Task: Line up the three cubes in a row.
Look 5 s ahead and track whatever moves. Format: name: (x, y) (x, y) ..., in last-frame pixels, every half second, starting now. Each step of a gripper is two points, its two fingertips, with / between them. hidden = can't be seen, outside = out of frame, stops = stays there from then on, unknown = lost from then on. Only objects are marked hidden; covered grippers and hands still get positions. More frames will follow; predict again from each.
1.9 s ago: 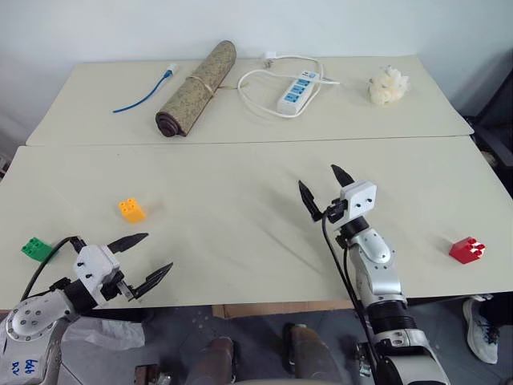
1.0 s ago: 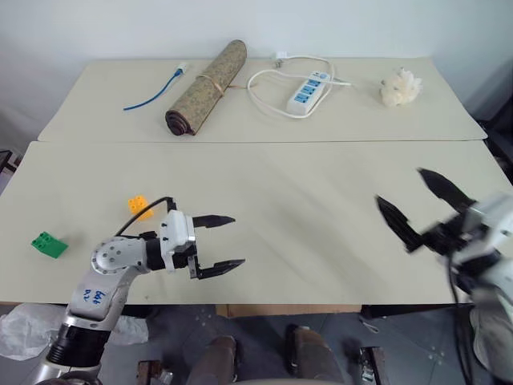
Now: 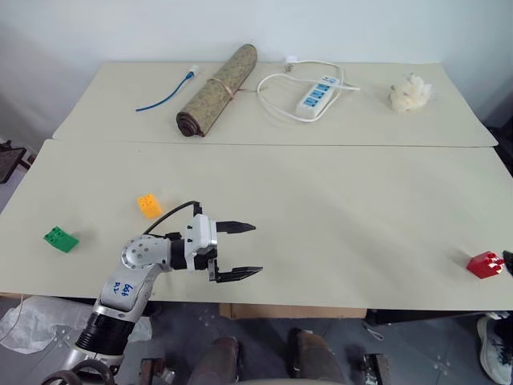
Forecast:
red cube: (485, 265) (484, 261) (462, 249) (332, 233) (285, 230) (280, 230) stops
green cube: (61, 239) (58, 242) (56, 244) (47, 248) (45, 248) (44, 248) (44, 248) (46, 245) (46, 246) (44, 248) (43, 241)
yellow cube: (149, 205) (146, 207) (145, 208) (138, 210) stops
left gripper: (256, 228)/(263, 268) (258, 226)/(265, 265) (252, 224)/(260, 263) (218, 232)/(230, 269) (189, 242)/(207, 276) (130, 243)/(161, 263) (58, 263)/(100, 265) (0, 284)/(37, 277) (3, 257)/(30, 246) (17, 251)/(52, 235) (30, 244)/(53, 230)
right gripper: (499, 281)/(503, 251) (473, 259)/(489, 250) (446, 249)/(464, 239) (324, 244)/(332, 224) (282, 242)/(285, 220) (291, 221)/(297, 191) (302, 209)/(311, 172) (295, 233)/(303, 193) (286, 231)/(291, 188) (284, 235)/(290, 192) (287, 240)/(291, 196)

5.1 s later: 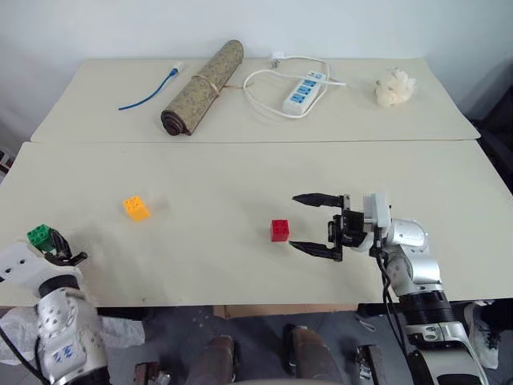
green cube: (43, 239) (181, 187) (236, 220) (239, 226) stops
yellow cube: (136, 209) (140, 208) hidden hidden (139, 209) (139, 208) (144, 206) (146, 205) (160, 208) (188, 217) (199, 229)
left gripper: (33, 243)/(52, 229) (176, 176)/(191, 195) (239, 210)/(240, 228) (245, 214)/(244, 246) (231, 179)/(232, 220) (54, 229)/(98, 237) (73, 233)/(115, 233) (115, 211)/(152, 207) (153, 203)/(173, 206) (189, 207)/(196, 227) (202, 220)/(204, 238)
right gripper: (288, 241)/(292, 197) (315, 242)/(324, 198) (329, 241)/(345, 200) (329, 239)/(344, 197) (325, 244)/(337, 202) (296, 238)/(302, 194) (292, 237)/(298, 192) (288, 236)/(292, 191) (293, 236)/(298, 191) (312, 237)/(318, 195) (324, 249)/(332, 206)

